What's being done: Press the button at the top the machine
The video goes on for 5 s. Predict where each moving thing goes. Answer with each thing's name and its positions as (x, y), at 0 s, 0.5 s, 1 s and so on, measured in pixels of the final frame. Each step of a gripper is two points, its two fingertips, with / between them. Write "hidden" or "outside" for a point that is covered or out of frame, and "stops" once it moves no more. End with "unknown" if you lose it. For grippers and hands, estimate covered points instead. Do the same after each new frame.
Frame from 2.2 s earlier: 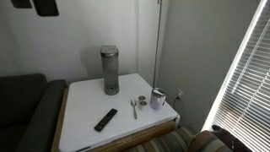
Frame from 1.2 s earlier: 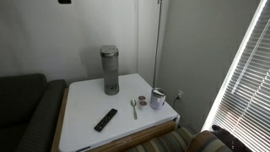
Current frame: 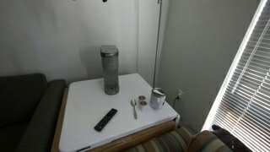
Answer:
gripper: (105, 2)/(77, 1) (107, 6)/(83, 5) (110, 0)/outside (115, 7)/(94, 7) (115, 9)/(94, 9) (115, 9)/(94, 9) (114, 12)/(94, 11) (110, 23)/(93, 23) (113, 23)/(97, 24) (114, 25)/(98, 27) (109, 34)/(100, 34)

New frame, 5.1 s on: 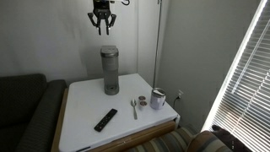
gripper: (108, 34)/(100, 35) (106, 38)/(105, 38) (107, 40)/(107, 40) (107, 42)/(106, 42) (106, 47)/(106, 47) (107, 49)/(107, 49) (107, 51)/(107, 51) (109, 50)/(108, 50) (108, 51)/(108, 51) (105, 52)/(105, 52) (104, 52)/(104, 52)

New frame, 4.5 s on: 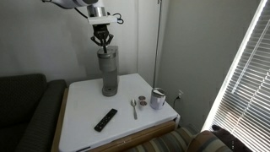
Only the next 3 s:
gripper: (105, 52)/(105, 52) (104, 52)/(104, 52) (101, 52)/(101, 52) (102, 50)/(101, 50) (101, 39)/(101, 39) (100, 38)/(96, 38) (102, 37)/(88, 36)

